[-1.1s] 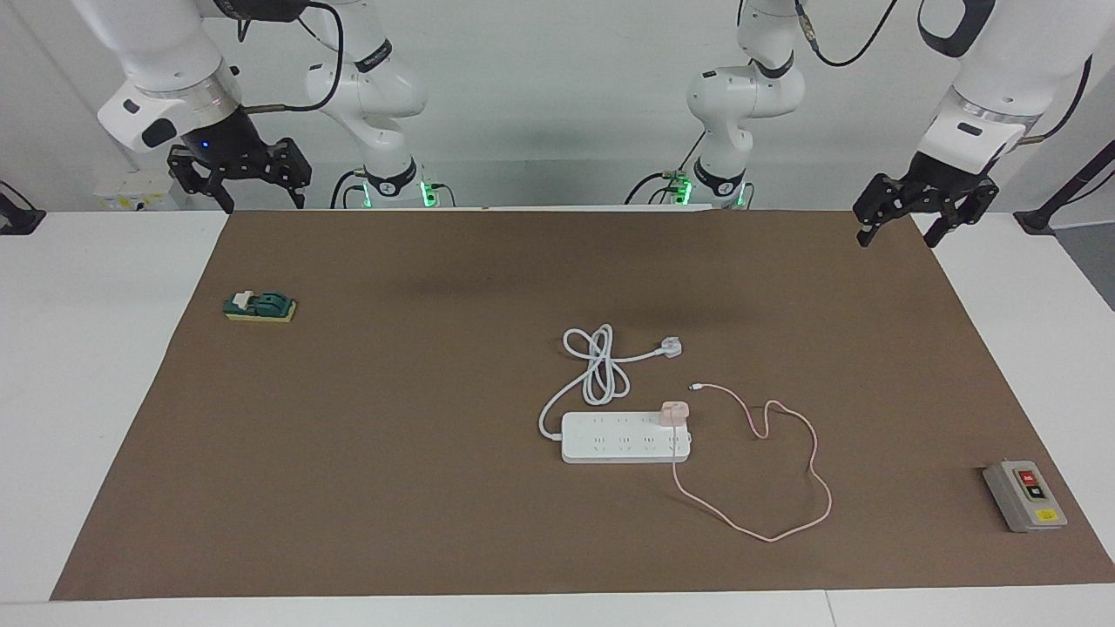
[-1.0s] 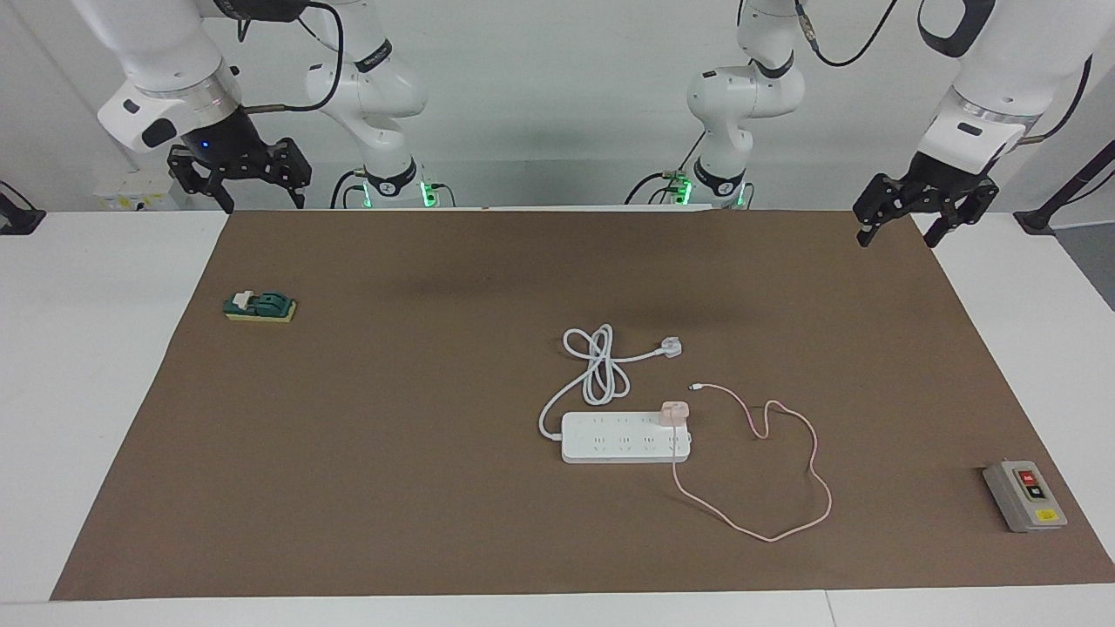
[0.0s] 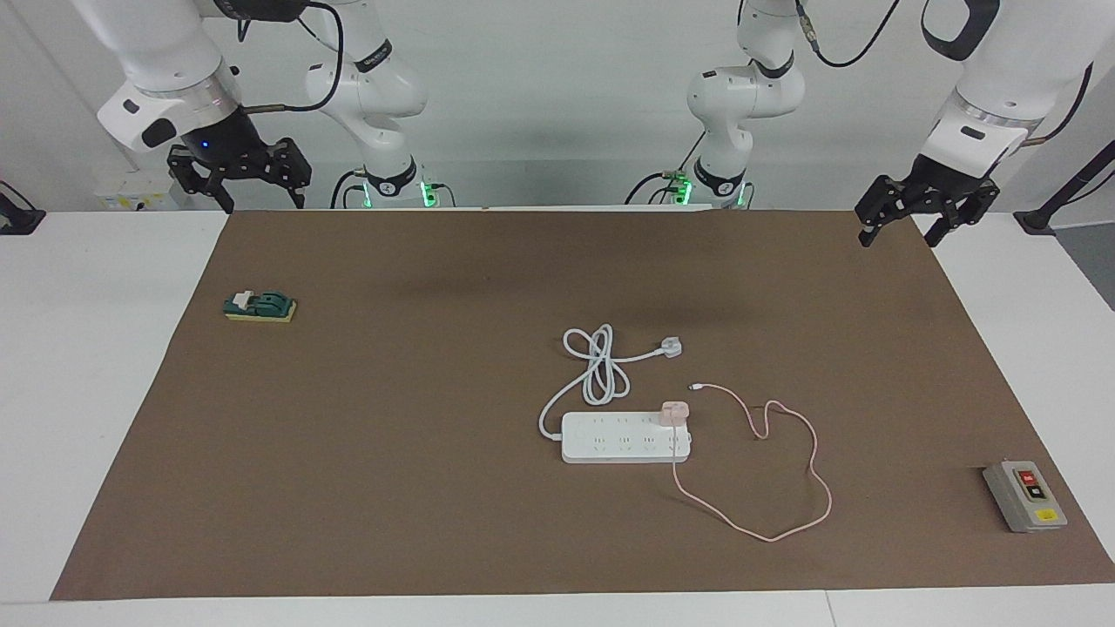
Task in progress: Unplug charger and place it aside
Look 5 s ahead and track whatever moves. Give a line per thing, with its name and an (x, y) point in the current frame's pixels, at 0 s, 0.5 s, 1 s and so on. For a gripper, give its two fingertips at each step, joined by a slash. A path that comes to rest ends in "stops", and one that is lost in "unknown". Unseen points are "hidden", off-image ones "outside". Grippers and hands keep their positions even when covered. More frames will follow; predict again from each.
left gripper: (230, 212)/(300, 207) (229, 215)/(298, 213) (319, 249)/(371, 266) (413, 317)/(439, 321) (489, 376)/(508, 372) (552, 429)/(573, 418) (570, 460)/(591, 446) (574, 466)/(595, 453) stops
right gripper: (866, 246)/(930, 246) (874, 248)/(937, 244) (868, 263)/(913, 240) (843, 314)/(866, 303) (805, 360)/(809, 335) (761, 402)/(750, 352) (735, 427)/(716, 378) (705, 438)/(686, 395) (686, 437)/(670, 400) (681, 430)/(668, 403) (679, 422)/(671, 403)

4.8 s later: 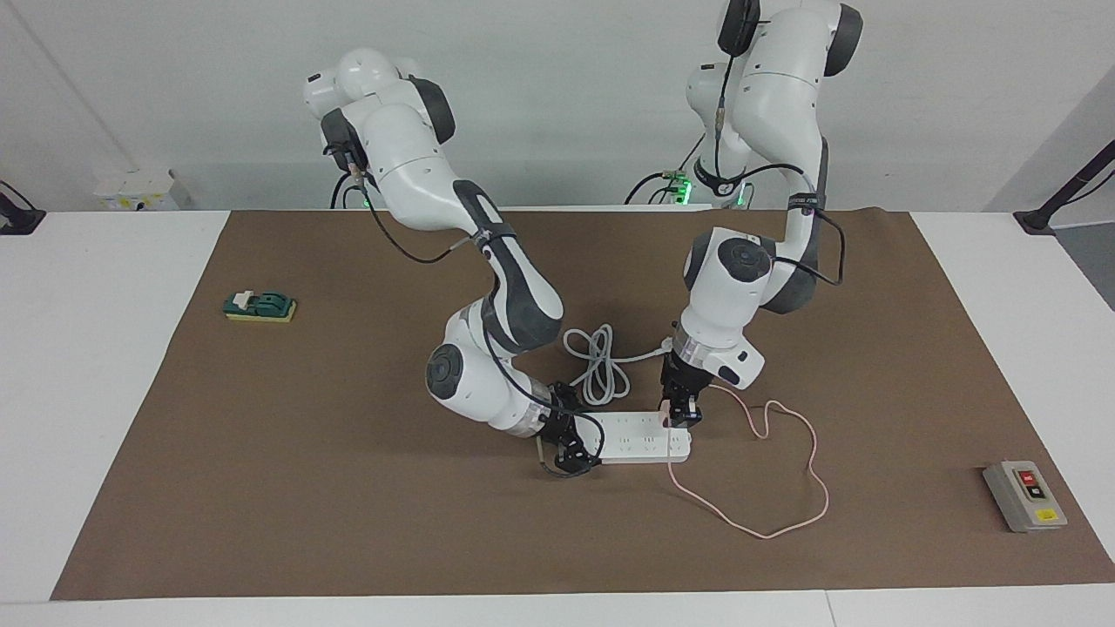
pink charger: (672, 409) (673, 408) (691, 402) (754, 380) (810, 363) (825, 377) stops
left gripper: (575, 472)/(594, 460) (575, 472)/(594, 460) (575, 472)/(594, 460) (575, 472)/(594, 460) (575, 469)/(595, 457) (520, 442)/(545, 429) (465, 408)/(492, 395) (383, 332)/(396, 321) (273, 276)/(321, 270) (212, 250)/(287, 243) (218, 232)/(292, 226)
right gripper: (679, 425)/(669, 404) (680, 419)/(673, 402) (699, 412)/(695, 396) (767, 391)/(765, 374) (822, 374)/(823, 359) (868, 368)/(878, 364) (888, 365)/(900, 362) (896, 327)/(904, 317) (883, 277)/(924, 265) (862, 244)/(924, 234) (846, 234)/(908, 230)

